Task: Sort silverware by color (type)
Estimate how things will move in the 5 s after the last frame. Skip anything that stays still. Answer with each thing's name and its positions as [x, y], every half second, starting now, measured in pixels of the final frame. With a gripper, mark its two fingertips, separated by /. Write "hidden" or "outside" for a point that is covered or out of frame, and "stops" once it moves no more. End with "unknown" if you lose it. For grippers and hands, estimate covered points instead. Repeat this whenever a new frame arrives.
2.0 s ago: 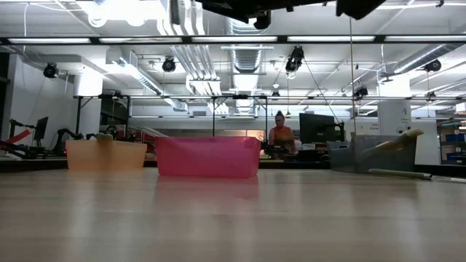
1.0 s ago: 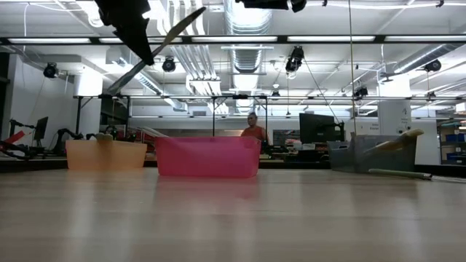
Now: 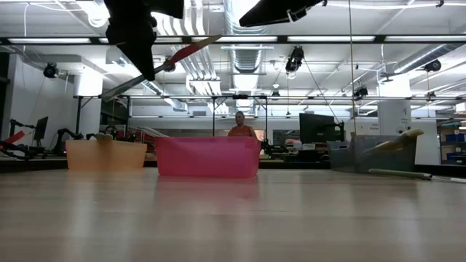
gray-handled knife: [161, 68] [167, 73] [173, 78] [177, 81] [177, 81] [177, 81] [177, 81] [192, 51] [215, 11] [220, 8] [220, 8]
robot's left gripper: [151, 78]/[151, 78] [162, 81]/[162, 82] [168, 89]/[168, 90] [168, 89]/[168, 89] [168, 89]/[168, 89] [168, 89]/[169, 89] [169, 89]/[169, 89] [182, 67]/[182, 68] outside outside outside
robot's right gripper: [242, 23]/[246, 24] [278, 51]/[279, 49] [296, 49]/[297, 48] [337, 93]/[336, 95] [332, 90]/[331, 91] [330, 88]/[329, 89] [314, 76]/[314, 77] [278, 11]/[278, 13] outside outside outside

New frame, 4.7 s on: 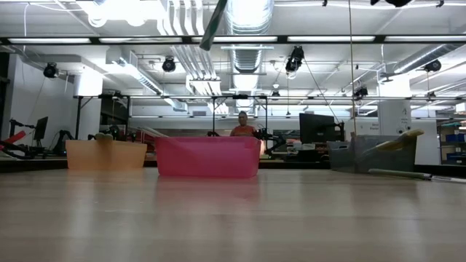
gray-handled knife: [221, 7] [220, 8] [219, 8] [220, 9] [212, 24] [202, 44] [193, 73] [187, 101] [186, 108] [185, 116] [192, 116]
robot's left gripper: outside outside outside outside [219, 16]/[219, 16] [202, 45]/[202, 45] [180, 79]/[180, 79] [176, 110]/[176, 110] [170, 117]/[170, 117] [172, 121]/[172, 121] [185, 114]/[185, 115]
robot's right gripper: outside outside outside outside outside outside/[233, 1] [258, 32]/[261, 33] [282, 51]/[284, 52] [284, 54]/[285, 55] [285, 58]/[287, 59] [285, 59]/[287, 59]

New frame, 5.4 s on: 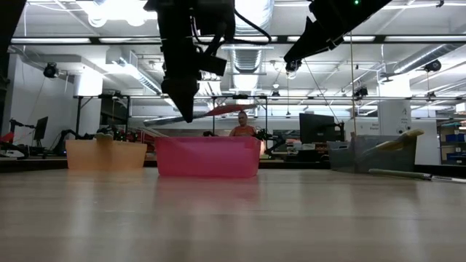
gray-handled knife: [199, 115] [199, 119] [200, 119] [202, 119] [203, 121] [202, 134] [198, 144] [197, 148] stops
robot's left gripper: [189, 118]/[189, 118] [188, 122]/[188, 123] [189, 122]/[189, 123] [190, 122]/[190, 123] [190, 124]/[189, 125] [189, 124]/[189, 125] [188, 123]/[187, 124] [183, 94]/[183, 95] [183, 67]/[182, 68] [181, 42]/[182, 42] [170, 22]/[170, 20]
robot's right gripper: [285, 59]/[287, 59] [285, 59]/[287, 59] [285, 59]/[287, 59] [285, 59]/[287, 59] [286, 59]/[287, 59] [285, 59]/[287, 60] [285, 59]/[287, 60] [285, 59]/[288, 60] [285, 58]/[288, 62] [282, 56]/[287, 62] [309, 104]/[315, 107]

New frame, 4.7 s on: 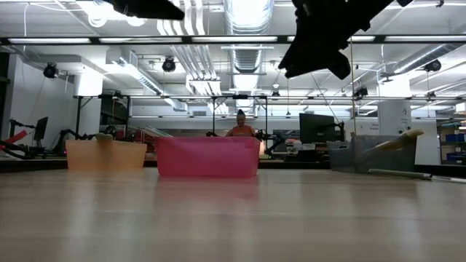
green-handled knife: [422, 176] [422, 176] [422, 176] [422, 176] [422, 176] [425, 176] [428, 177] [421, 173] [411, 167] [367, 143] [310, 95]
robot's left gripper: [183, 18]/[183, 17] [169, 15]/[169, 13] [169, 16]/[169, 14] [168, 21]/[168, 19] [168, 21]/[168, 20] [168, 21]/[168, 20] [168, 22]/[167, 21] [168, 22]/[167, 21] [168, 22]/[167, 21] [168, 21]/[168, 19] [170, 12]/[170, 10]
robot's right gripper: [280, 67]/[285, 74] [325, 123]/[330, 124] [357, 146]/[364, 145] [356, 147]/[366, 146] [364, 153]/[374, 152] [392, 169]/[402, 165] [394, 179]/[404, 175] [393, 179]/[397, 178] [383, 171]/[386, 170] [331, 124]/[333, 125] [283, 61]/[285, 64]

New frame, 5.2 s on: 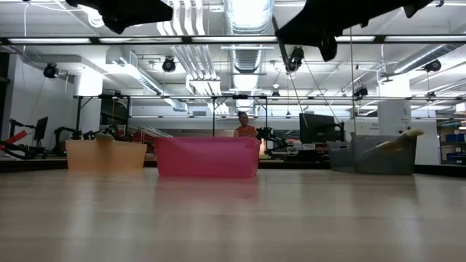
green-handled knife: [290, 73] [276, 55] [260, 48] [243, 58] [229, 65] [229, 66] [227, 68] [216, 76] [204, 50] [181, 22] [184, 4]
robot's left gripper: [170, 15]/[171, 12] [176, 26]/[176, 22] [179, 19]/[180, 13] [178, 26]/[182, 14] [191, 27]/[198, 13] [207, 22]/[214, 11] [208, 22]/[209, 21] [209, 19]/[209, 19] outside outside outside
robot's right gripper: [276, 38]/[277, 40] [268, 11]/[268, 13] [237, 6]/[238, 7] [211, 36]/[211, 36] [206, 37]/[207, 37] [208, 42]/[208, 41] [208, 42]/[209, 41] [208, 42]/[208, 42] [223, 33]/[223, 33] [248, 20]/[248, 20] outside

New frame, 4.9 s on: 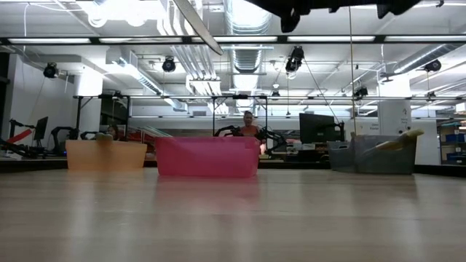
green-handled knife: [181, 5] [192, 2] hidden hidden [197, 9] [210, 54] [202, 172] [203, 175] stops
robot's left gripper: outside outside outside outside outside outside [195, 35]/[204, 35] [177, 71]/[180, 71] [159, 114]/[159, 113] [175, 149]/[179, 155] [184, 168]/[186, 175]
robot's right gripper: outside outside/[230, 7] [199, 8]/[205, 23] [199, 17]/[200, 19] [207, 30]/[207, 30] [234, 48]/[234, 48] [227, 50]/[227, 50] [234, 54]/[234, 54] [242, 72]/[242, 72] [243, 76]/[243, 77] [244, 77]/[244, 77]

